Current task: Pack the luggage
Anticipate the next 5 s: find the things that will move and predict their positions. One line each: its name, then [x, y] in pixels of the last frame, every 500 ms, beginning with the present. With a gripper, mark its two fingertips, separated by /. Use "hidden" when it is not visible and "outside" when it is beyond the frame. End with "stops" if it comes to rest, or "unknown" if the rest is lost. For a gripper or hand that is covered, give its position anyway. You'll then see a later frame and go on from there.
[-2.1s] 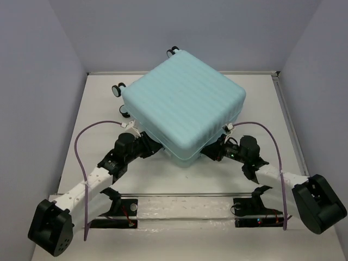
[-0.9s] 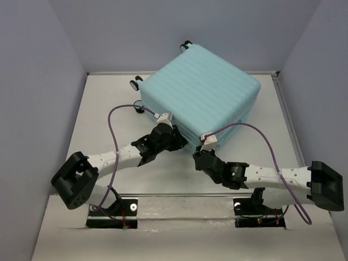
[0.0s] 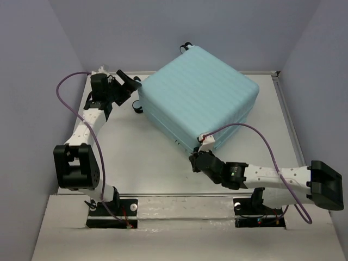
light blue suitcase: [196, 98] [196, 98] [196, 98] [196, 98] [180, 95] [185, 98] [199, 98] [213, 92] [221, 91] [224, 91] [224, 91]
robot's left gripper: [130, 94]/[141, 84] [131, 88]/[140, 76] [135, 82]/[141, 70] [135, 79]/[138, 71] [116, 93]/[118, 85] [124, 114]/[127, 107] [150, 128]/[155, 123] [187, 126]/[198, 125] [210, 121]/[218, 121] [199, 118]/[199, 118] [196, 140]/[209, 146]
robot's right gripper: [188, 158]/[189, 158] [187, 158]/[188, 158] [187, 158]/[187, 158] [186, 157]/[186, 157] [193, 146]/[193, 146] [173, 143]/[173, 143] [187, 144]/[187, 143] [205, 140]/[205, 140] [192, 158]/[192, 158] [214, 159]/[215, 159] [214, 146]/[222, 147]

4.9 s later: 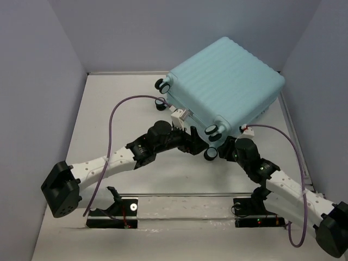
light blue suitcase: [224, 91] [223, 90] [222, 89] [221, 89] [217, 89] [217, 89] [217, 89] [217, 89] [222, 88] [227, 86] [227, 89]
robot's left gripper: [195, 139]/[208, 145] [206, 128]/[220, 137] [204, 124]/[217, 136] [208, 130]/[216, 137] [195, 126]/[202, 130] [194, 126]/[200, 130] [193, 126]/[200, 129] [195, 127]/[201, 129] [215, 129]/[222, 129] [232, 123]/[241, 123] [204, 108]/[221, 112]
robot's right gripper: [218, 147]/[226, 149] [211, 146]/[218, 146] [209, 146]/[217, 146] [208, 145]/[217, 145] [218, 141]/[224, 141] [209, 137]/[216, 136] [209, 134]/[213, 133] [209, 135]/[210, 135] [202, 136]/[203, 136] [207, 123]/[207, 123] [207, 137]/[207, 137]

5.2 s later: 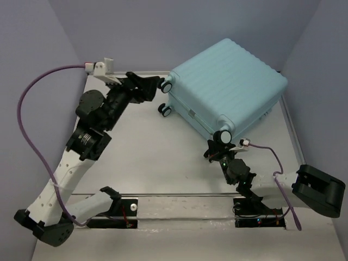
light blue suitcase: [226, 91] [224, 92] [223, 92] [223, 93] [225, 96] [228, 97] [228, 97] [228, 97] [225, 95] [212, 89] [186, 85]
robot's left gripper: [146, 78]/[165, 78] [146, 95]/[163, 99] [155, 74]/[170, 81] [157, 80]/[169, 86] [159, 90]/[172, 95] [187, 115]/[187, 115] [150, 73]/[168, 76] [163, 78]/[178, 85] [168, 82]/[176, 87] [160, 93]/[169, 96] [152, 112]/[161, 110]
robot's right gripper: [208, 140]/[208, 140] [205, 142]/[206, 142] [202, 142]/[202, 142] [201, 142]/[201, 142] [208, 146]/[208, 146] [194, 155]/[209, 153] [227, 157]/[227, 157] [259, 131]/[269, 139] [259, 111]/[269, 122] [246, 97]/[258, 105] [221, 83]/[233, 87]

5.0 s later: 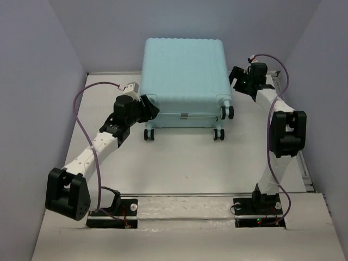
light blue suitcase: [186, 85] [179, 91] [182, 93] [185, 96] [185, 98] [185, 98] [186, 98] [189, 97] [195, 93] [191, 91] [184, 101]
robot's left gripper: [152, 112]/[161, 110] [153, 122]/[161, 118] [165, 126]/[171, 122] [168, 131]/[174, 127] [166, 133]/[172, 128] [166, 133]/[171, 129] [166, 133]/[171, 129] [176, 133]/[181, 128] [181, 129]/[185, 123] [175, 115]/[176, 109] [166, 132]/[167, 124]
robot's right gripper: [221, 83]/[233, 87] [224, 95]/[240, 98] [223, 129]/[224, 128] [219, 129]/[227, 129] [218, 131]/[223, 130] [219, 130]/[222, 129] [221, 127]/[222, 127] [197, 137]/[198, 137] [158, 139]/[158, 139] [136, 133]/[141, 133] [163, 160]/[175, 154]

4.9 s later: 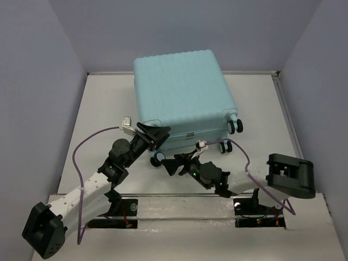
light blue suitcase: [184, 101] [184, 99] [184, 99] [186, 96] [191, 91] [192, 90] [193, 89] [193, 89] [194, 93] stops
robot's left gripper: [168, 134]/[169, 127] [164, 133]/[169, 129] [155, 130]/[162, 126] [136, 131]/[146, 127] [149, 146]/[154, 146] [158, 134]/[164, 134] [163, 131]/[166, 131] [164, 132]/[165, 132] [159, 130]/[159, 130] [120, 110]/[135, 106] [110, 126]/[127, 124]
robot's right gripper: [162, 160]/[173, 156] [161, 152]/[178, 144] [148, 137]/[164, 128] [148, 128]/[158, 123] [164, 121]/[175, 118] [165, 122]/[176, 119] [165, 123]/[176, 119] [166, 125]/[177, 121] [178, 136]/[188, 131] [176, 135]/[187, 131] [162, 143]/[179, 133]

